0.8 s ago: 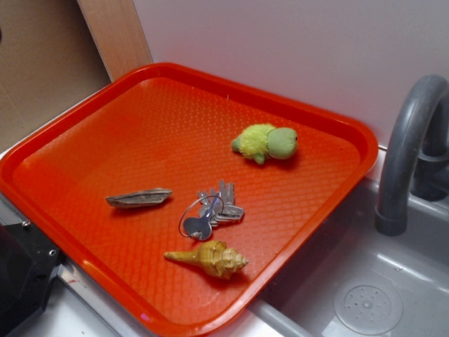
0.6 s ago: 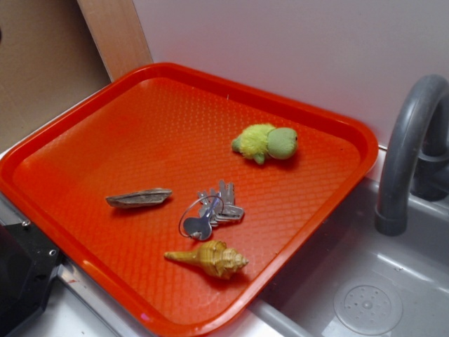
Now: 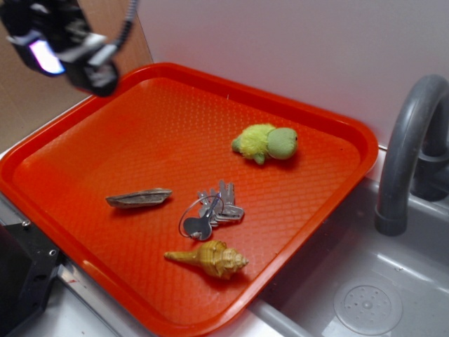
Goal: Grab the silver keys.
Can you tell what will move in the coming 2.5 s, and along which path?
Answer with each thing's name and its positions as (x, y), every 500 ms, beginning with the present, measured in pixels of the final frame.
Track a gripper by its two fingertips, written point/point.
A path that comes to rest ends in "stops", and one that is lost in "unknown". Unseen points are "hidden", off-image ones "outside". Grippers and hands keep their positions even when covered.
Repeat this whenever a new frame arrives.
silver keys on a ring: (213, 211) (212, 212) (210, 214) (209, 216) (160, 191) (112, 166)
yellow-brown spiral seashell: (211, 259) (211, 259) (209, 260) (207, 262) (203, 263) (201, 263)
robot's right gripper: (60, 69)/(97, 82) (138, 146)/(183, 167) (179, 202)/(222, 223) (205, 216)/(236, 235) (203, 218)/(215, 227) (85, 105)/(92, 112)

